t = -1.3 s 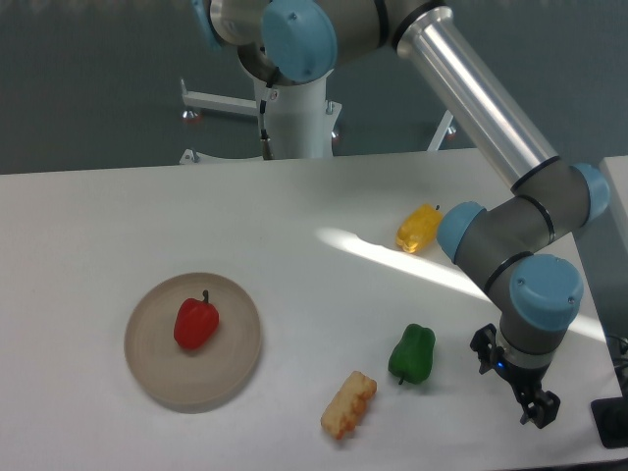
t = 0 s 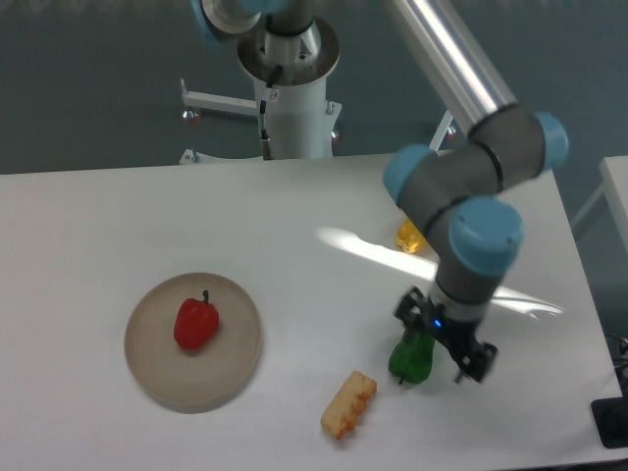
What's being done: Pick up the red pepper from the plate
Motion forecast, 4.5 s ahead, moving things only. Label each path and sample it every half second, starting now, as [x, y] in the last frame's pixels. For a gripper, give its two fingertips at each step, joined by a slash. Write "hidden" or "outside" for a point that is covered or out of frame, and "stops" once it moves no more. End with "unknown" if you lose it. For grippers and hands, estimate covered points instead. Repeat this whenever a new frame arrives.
red pepper: [196, 323] [196, 323] [196, 323] [196, 323] [196, 323] [196, 323] [196, 323] [196, 323] [218, 324] [257, 327]
gripper: [459, 380]/[411, 342] [369, 320]/[318, 292] [291, 321]/[239, 302] [247, 314]/[198, 293] [224, 316]/[177, 293] [225, 323]/[179, 301] [225, 327]/[179, 306] [217, 326]/[183, 311] [213, 326]/[186, 314] [268, 336]/[240, 322]

